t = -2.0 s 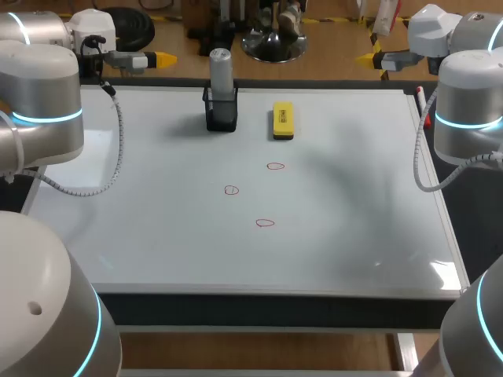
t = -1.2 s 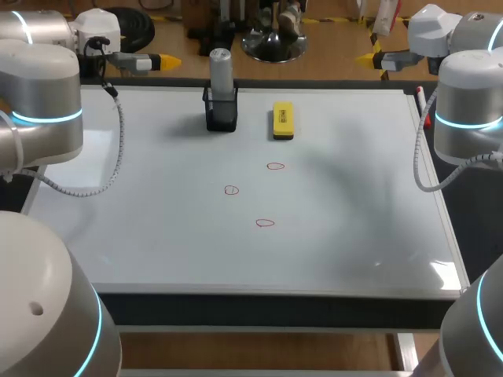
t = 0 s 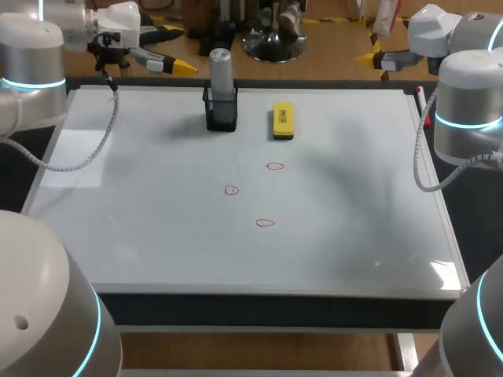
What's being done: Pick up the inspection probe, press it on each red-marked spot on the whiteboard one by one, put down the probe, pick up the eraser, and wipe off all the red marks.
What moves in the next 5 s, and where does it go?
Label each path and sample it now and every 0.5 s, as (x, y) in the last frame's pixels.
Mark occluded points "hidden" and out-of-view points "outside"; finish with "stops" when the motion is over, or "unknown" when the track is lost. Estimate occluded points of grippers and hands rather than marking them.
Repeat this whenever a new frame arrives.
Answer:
grey cylindrical inspection probe: (222, 89) (222, 89) (222, 89) (222, 89) (222, 88) (222, 87) (222, 83) (221, 76) (220, 64) (213, 53) (201, 45)
robot's left gripper: (190, 49) (203, 57) (220, 62) (232, 65) (236, 65) (234, 66) (233, 65) (231, 58) (230, 46) (226, 34) (212, 26)

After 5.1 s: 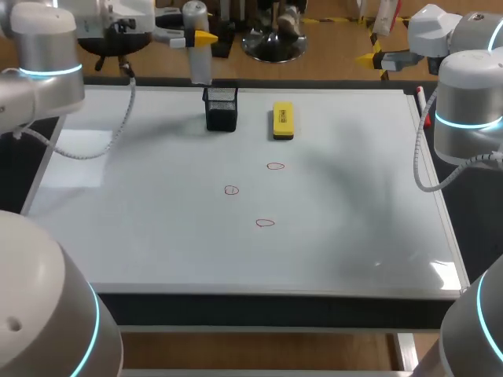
grey cylindrical inspection probe: (198, 43) (171, 50) (148, 68) (140, 78) (131, 88) stops
robot's left gripper: (208, 25) (182, 32) (158, 49) (143, 64) (138, 69) stops
robot's right gripper: (380, 42) (380, 42) (380, 42) (380, 42) (380, 42) (380, 42) (354, 60) (333, 67) (317, 77) (311, 77) (310, 76)

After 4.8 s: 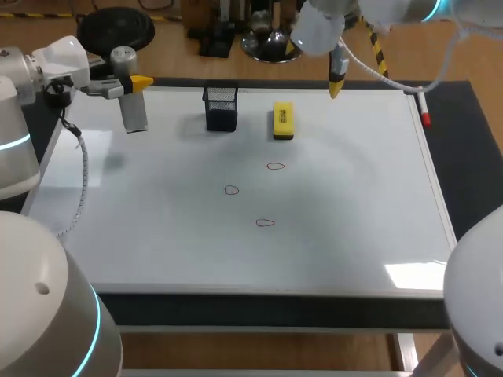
yellow whiteboard eraser: (283, 120) (283, 120) (283, 120) (283, 120) (283, 120) (283, 120) (291, 114) (324, 107) (363, 119) (385, 131) (389, 134)
robot's right gripper: (310, 76) (300, 96) (291, 106) (289, 116) (286, 119) (286, 119) (289, 114) (325, 103) (364, 115) (388, 129) (391, 132)

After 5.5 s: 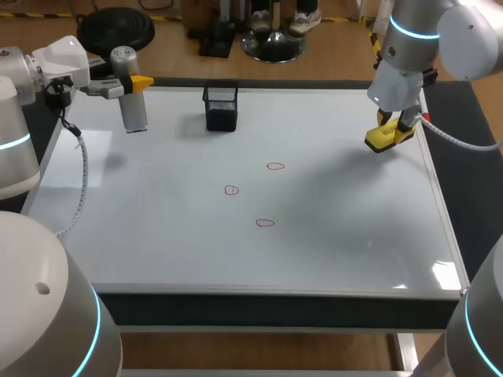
grey cylindrical inspection probe: (130, 90) (145, 110) (160, 131) (190, 146) (212, 154) (227, 156) (230, 158) (231, 158) (230, 158) (222, 156) (211, 167)
robot's left gripper: (138, 69) (144, 80) (169, 111) (201, 127) (222, 135) (237, 137) (240, 138) (241, 141) (241, 140) (232, 135) (220, 145)

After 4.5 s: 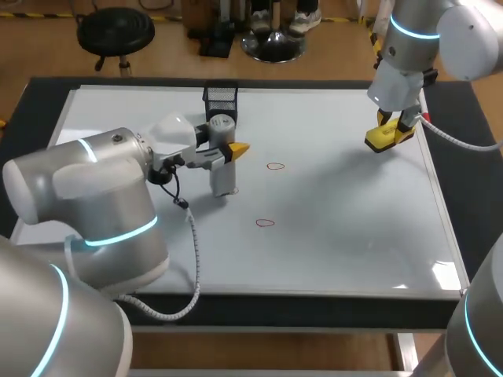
grey cylindrical inspection probe: (222, 156) (211, 167) (193, 180) (169, 184) (148, 187) (136, 189) stops
yellow whiteboard eraser: (390, 135) (390, 135) (390, 135) (390, 135) (390, 135) (385, 134) (371, 132) (358, 130) (309, 139) (278, 151) (272, 153)
robot's left gripper: (232, 135) (220, 145) (203, 157) (177, 162) (150, 164) (141, 166) stops
robot's right gripper: (391, 132) (391, 132) (391, 132) (391, 132) (391, 132) (391, 132) (391, 132) (361, 127) (311, 134) (278, 148) (273, 148)

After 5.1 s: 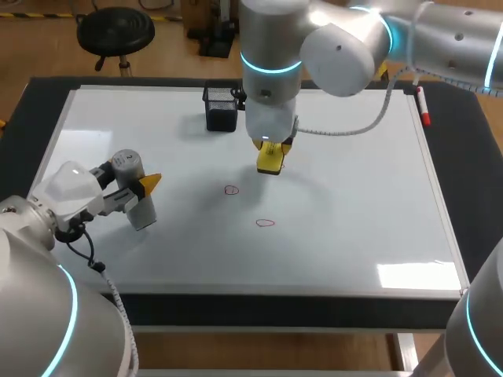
yellow whiteboard eraser: (272, 152) (250, 169) (239, 177) (228, 185) (225, 191) (235, 192) (245, 193) (251, 173) (255, 160) (257, 157) (260, 156)
robot's right gripper: (273, 148) (250, 164) (226, 180) (219, 183) (223, 189) (233, 190) (246, 191) (249, 172) (256, 152) (257, 153) (274, 144)

